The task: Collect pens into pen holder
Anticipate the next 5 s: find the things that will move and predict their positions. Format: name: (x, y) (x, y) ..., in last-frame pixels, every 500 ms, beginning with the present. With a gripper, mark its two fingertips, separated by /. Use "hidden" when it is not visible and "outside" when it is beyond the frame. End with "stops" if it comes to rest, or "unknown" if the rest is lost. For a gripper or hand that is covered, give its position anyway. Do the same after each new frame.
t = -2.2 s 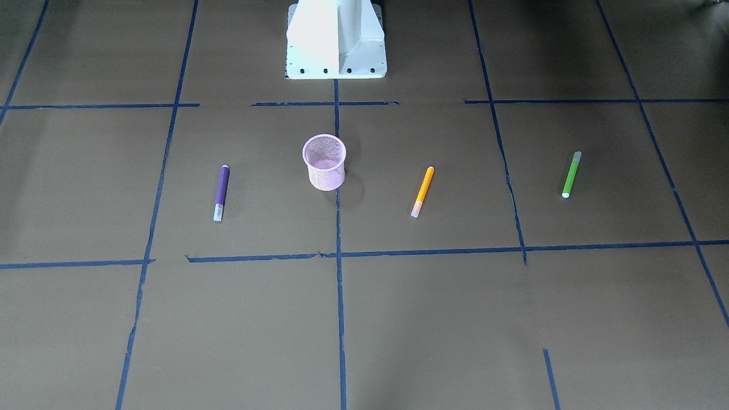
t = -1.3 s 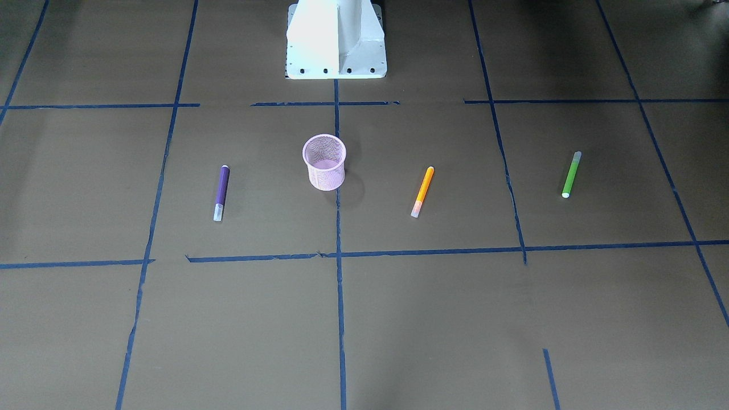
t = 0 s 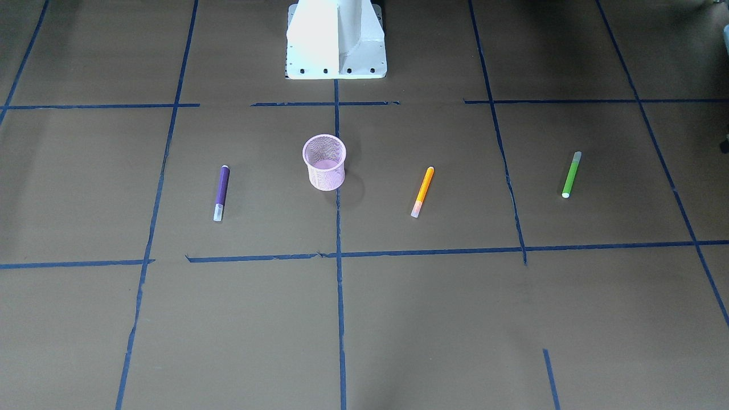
green pen: (572, 174) (572, 174) (572, 174) (572, 174) (572, 174) (572, 174) (572, 174) (572, 174) (572, 172) (573, 169) (552, 167)
robot's left gripper: outside/(727, 149) (668, 179)/(626, 164) (620, 182)/(580, 171) (595, 196)/(558, 187) (592, 199)/(556, 191) (593, 195)/(558, 187) (588, 191)/(555, 183) (583, 190)/(551, 182) (578, 189)/(552, 182) (568, 186)/(561, 184) (563, 171)/(556, 168)

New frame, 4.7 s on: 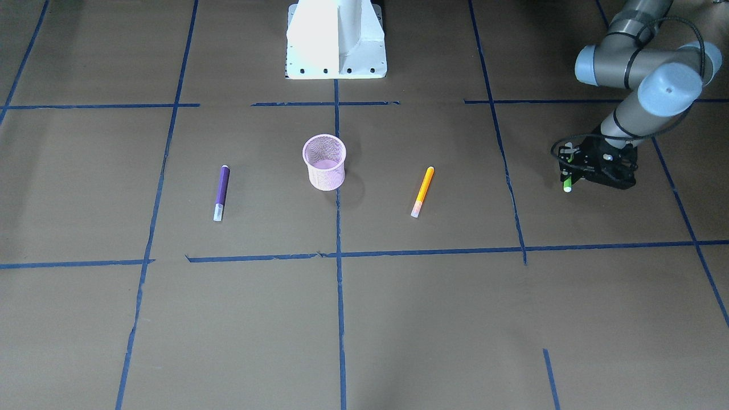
green pen: (573, 169) (535, 165) (471, 152) (394, 133) (355, 130) (328, 135) (334, 159) (336, 167) (336, 163) stops
robot's left gripper: (569, 179)/(563, 177) (544, 174)/(537, 171) (470, 175)/(462, 171) (386, 145)/(379, 139) (326, 121)/(319, 113) (321, 149)/(314, 142) (327, 178)/(321, 171) (324, 170)/(318, 164) (321, 162)/(316, 156) (327, 161)/(322, 155) (328, 162)/(318, 150)

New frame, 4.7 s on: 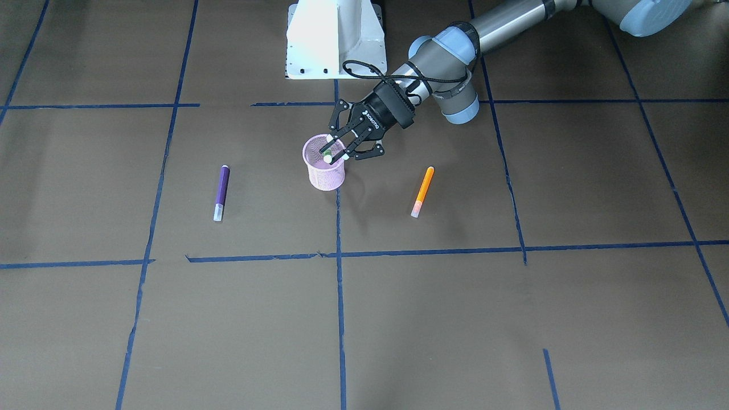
robot's left gripper: (328, 161)/(322, 154) (332, 164)/(314, 143) (354, 181)/(322, 147) (394, 202)/(354, 174) (418, 207)/(378, 181) (424, 207)/(384, 182) stops

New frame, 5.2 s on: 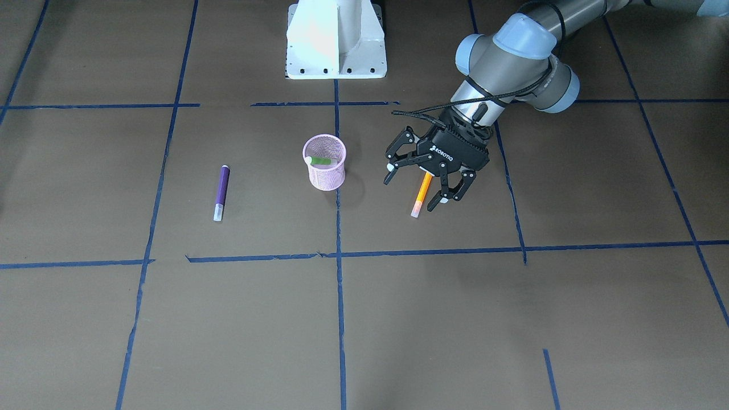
yellow pen: hidden hidden hidden hidden (272, 178) (302, 160) (317, 151) (322, 149) (325, 159) stops
robot's left gripper: (428, 208)/(388, 184) (437, 211)/(397, 191) (440, 207)/(402, 191) (441, 204)/(403, 189) (439, 204)/(402, 189) (438, 204)/(400, 188) (435, 202)/(398, 186) (435, 202)/(398, 186) (434, 201)/(397, 185) (433, 201)/(396, 185) (428, 203)/(391, 189)
robot's right gripper: outside outside outside (141, 224)/(132, 230) (271, 180)/(262, 185) (312, 156)/(304, 161) (329, 142)/(322, 147) (332, 147)/(324, 152) (337, 146)/(322, 156) (347, 121)/(310, 146) (326, 122)/(284, 147)

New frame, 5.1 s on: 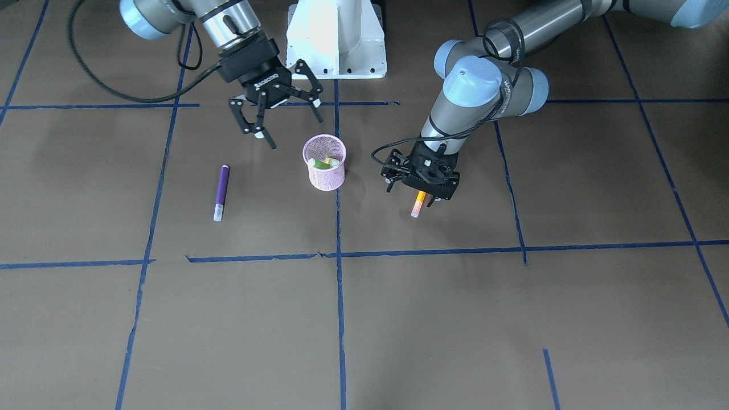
orange pen: (423, 191) (423, 191) (423, 191) (423, 191) (423, 191) (423, 191) (423, 191) (423, 191) (416, 180) (403, 161) (384, 151)
robot's left gripper: (427, 203)/(391, 189) (429, 201)/(394, 190) (431, 203)/(396, 193) (429, 207)/(396, 198) (431, 208)/(399, 200) (428, 208)/(405, 202) (424, 207)/(408, 203) (419, 206)/(412, 204) (416, 192)/(409, 190) (394, 168)/(386, 164) (381, 165)/(374, 159)
robot's right gripper: (320, 124)/(277, 148) (261, 137)/(213, 154) (237, 141)/(188, 154) (235, 142)/(186, 155) (234, 143)/(185, 156) (235, 142)/(185, 155) (235, 141)/(185, 154) (235, 140)/(185, 154) (231, 140)/(182, 152) (223, 145)/(174, 153) (219, 148)/(170, 155)

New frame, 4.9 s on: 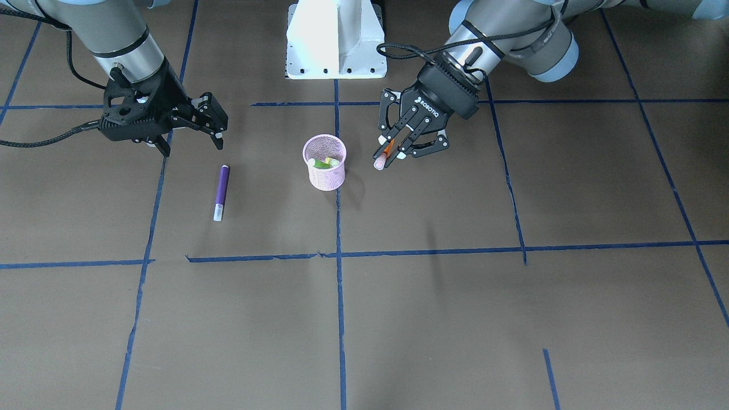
orange pen: (388, 150) (369, 151) (350, 153) (331, 154) (330, 156) (328, 160) stops
robot's left gripper: (383, 163)/(376, 157) (357, 163)/(351, 156) (331, 141)/(325, 134) (321, 158)/(316, 152) (322, 159)/(316, 152) (330, 163)/(310, 139) (340, 166)/(311, 127) (384, 175)/(347, 139) (488, 173)/(446, 144) (544, 178)/(503, 154) (576, 184)/(535, 163)
robot's right gripper: (220, 147)/(171, 154) (218, 149)/(169, 156) (217, 149)/(169, 154) (217, 149)/(169, 155) (217, 150)/(168, 155) (216, 150)/(168, 155) (217, 156)/(169, 160) (222, 175)/(175, 176) (241, 197)/(199, 198) (240, 205)/(199, 205) (236, 209)/(197, 209)

